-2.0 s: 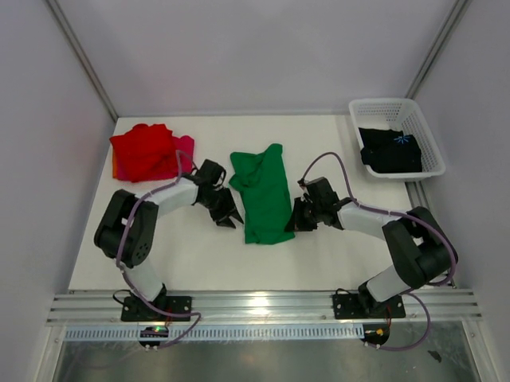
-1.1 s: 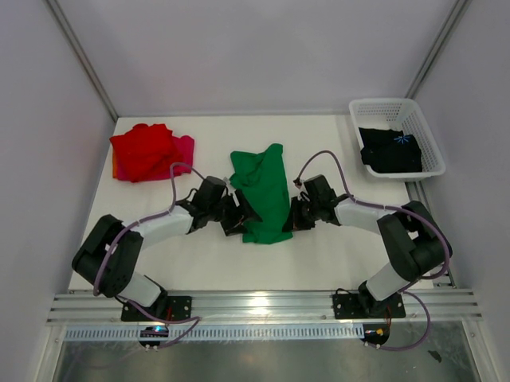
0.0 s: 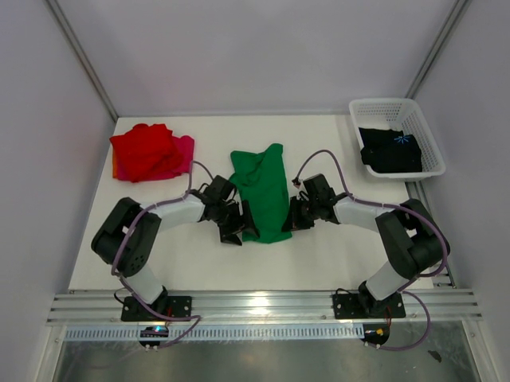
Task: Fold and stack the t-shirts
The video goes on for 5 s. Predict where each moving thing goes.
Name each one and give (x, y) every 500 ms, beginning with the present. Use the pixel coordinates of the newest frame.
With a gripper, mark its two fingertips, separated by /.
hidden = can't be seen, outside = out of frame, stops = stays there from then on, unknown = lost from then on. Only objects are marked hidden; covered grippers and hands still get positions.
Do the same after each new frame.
green t-shirt: (262, 193) (262, 193) (261, 193) (261, 193) (261, 192) (261, 191) (263, 184) (261, 169) (264, 161) stops
robot's left gripper: (242, 243)/(258, 236) (242, 233)/(258, 226) (242, 234)/(258, 226) (242, 237)/(258, 229) (251, 233)/(252, 232) (253, 230)/(253, 230) (255, 220)/(255, 220) (252, 197)/(252, 197) (251, 160)/(251, 160) (247, 160)/(247, 160) (238, 170)/(247, 162)
robot's right gripper: (284, 229)/(284, 229) (281, 229)/(282, 229) (281, 229)/(281, 229) (280, 229)/(280, 229) (280, 229)/(280, 229) (280, 228)/(280, 228) (279, 222)/(279, 222) (277, 183)/(277, 183) (280, 152)/(280, 152) (274, 151)/(274, 151) (268, 155)/(276, 156)

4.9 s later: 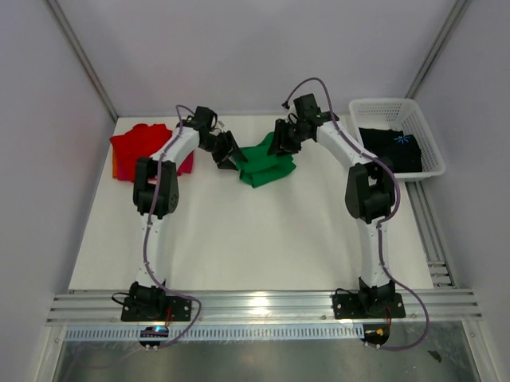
green t-shirt: (265, 162) (264, 162) (262, 162) (261, 162) (261, 162) (261, 161) (261, 161) (260, 159) (259, 156) (258, 155) (255, 152)
robot's left gripper: (239, 168)/(247, 161) (238, 179)/(247, 171) (232, 171)/(242, 164) (227, 200)/(237, 192) (228, 205)/(238, 198) (229, 206)/(238, 199) (228, 205)/(237, 198) (228, 202)/(238, 195) (229, 209)/(238, 202) (228, 217)/(237, 209) (229, 216)/(238, 208)
robot's right gripper: (268, 154)/(276, 155) (268, 158)/(276, 160) (271, 158)/(279, 159) (269, 142)/(277, 143) (276, 163)/(284, 164) (276, 190)/(284, 190) (266, 166)/(274, 166) (263, 161)/(271, 161) (259, 145)/(267, 145) (258, 153)/(266, 154) (247, 125)/(256, 126)

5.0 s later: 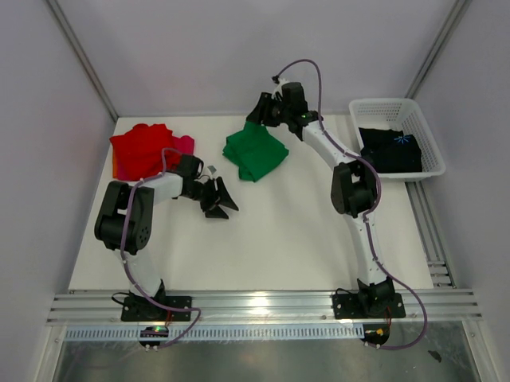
green t-shirt: (255, 152) (255, 152) (255, 153) (256, 153) (260, 159) (265, 168) (265, 168) (265, 169) (265, 171) (261, 180) (257, 199)
robot's left gripper: (229, 216)/(238, 209) (228, 220)/(237, 212) (234, 195)/(242, 187) (233, 176)/(240, 168) (231, 169)/(238, 161) (231, 163)/(238, 155) (231, 165)/(237, 157) (229, 171)/(236, 163) (226, 173)/(234, 165) (226, 179)/(233, 171) (225, 179)/(233, 172)
robot's right gripper: (246, 120)/(254, 121) (245, 122)/(253, 124) (233, 136)/(241, 137) (242, 152)/(250, 153) (250, 161)/(259, 164) (255, 204)/(265, 206) (253, 181)/(264, 180) (244, 142)/(254, 143) (241, 154)/(251, 154) (232, 164)/(241, 165) (227, 202)/(236, 202)

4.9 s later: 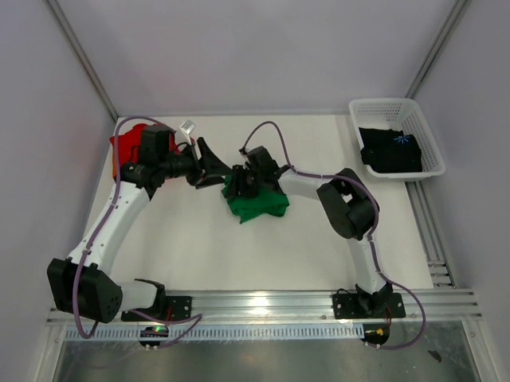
green t-shirt: (256, 196) (265, 223) (265, 223) (265, 223) (265, 227) (266, 232) (273, 239) (274, 240) (273, 239) (267, 234) (247, 218)
robot's left gripper: (225, 179)/(233, 172) (225, 180)/(233, 172) (227, 184)/(235, 176) (227, 184)/(235, 176) (227, 184)/(235, 176) (226, 184)/(234, 176) (227, 187)/(235, 179) (227, 187)/(235, 179) (226, 187)/(235, 180) (226, 187)/(234, 180) (214, 187)/(224, 180)
robot's right gripper: (226, 196)/(235, 196) (243, 234)/(250, 232) (243, 221)/(250, 218) (252, 233)/(261, 231) (262, 242)/(272, 240) (265, 249)/(275, 248) (282, 264)/(293, 263) (260, 221)/(271, 220) (278, 239)/(290, 239) (273, 239)/(285, 238) (244, 211)/(254, 207)

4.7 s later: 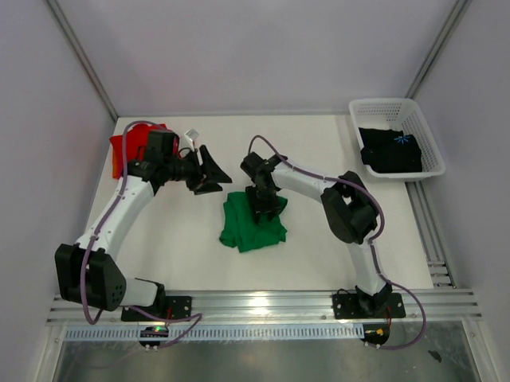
green t-shirt: (253, 221) (241, 215) (241, 215) (241, 215) (241, 215) (241, 215) (241, 215) (251, 219) (262, 223) stops
robot's left gripper: (222, 188)/(231, 180) (208, 191)/(219, 184) (199, 190)/(211, 184) (155, 179)/(169, 173) (152, 186)/(166, 180) (150, 188)/(164, 182) (150, 188)/(164, 182) (150, 188)/(164, 182) (170, 194)/(184, 188) (219, 206)/(229, 198) (223, 205)/(232, 199)
robot's right gripper: (258, 222)/(269, 219) (236, 203)/(245, 199) (215, 216)/(224, 213) (215, 228)/(224, 226) (205, 216)/(213, 213) (215, 206)/(225, 204) (221, 215)/(231, 213) (239, 231)/(249, 229) (269, 242)/(280, 238) (267, 214)/(279, 212) (283, 204)/(295, 205)

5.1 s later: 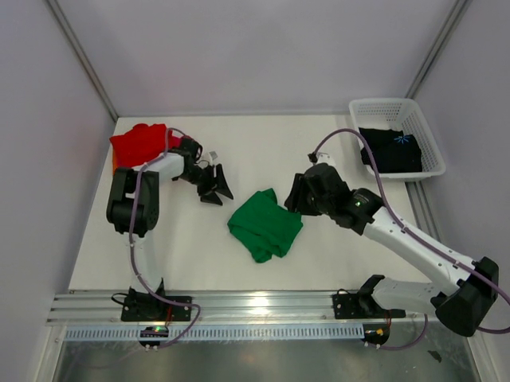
green t-shirt: (265, 224) (265, 224) (265, 224) (270, 228) (265, 222) (236, 192) (216, 170) (192, 153) (159, 135) (150, 139) (150, 144)
robot's left gripper: (223, 203)/(233, 198) (231, 204)/(239, 196) (245, 209)/(253, 201) (259, 214)/(264, 209) (264, 211)/(264, 211) (222, 174)/(222, 174) (211, 147)/(211, 147) (193, 128)/(193, 128) (152, 113)/(152, 113) (131, 130)/(131, 130) (128, 144)/(136, 133)
robot's right gripper: (286, 203)/(299, 204) (288, 202)/(301, 203) (283, 204)/(296, 205) (281, 206)/(294, 206) (283, 208)/(296, 209) (289, 212)/(301, 213) (285, 214)/(297, 214) (279, 218)/(290, 218) (277, 219)/(289, 219) (275, 222)/(286, 222) (274, 222)/(286, 223)

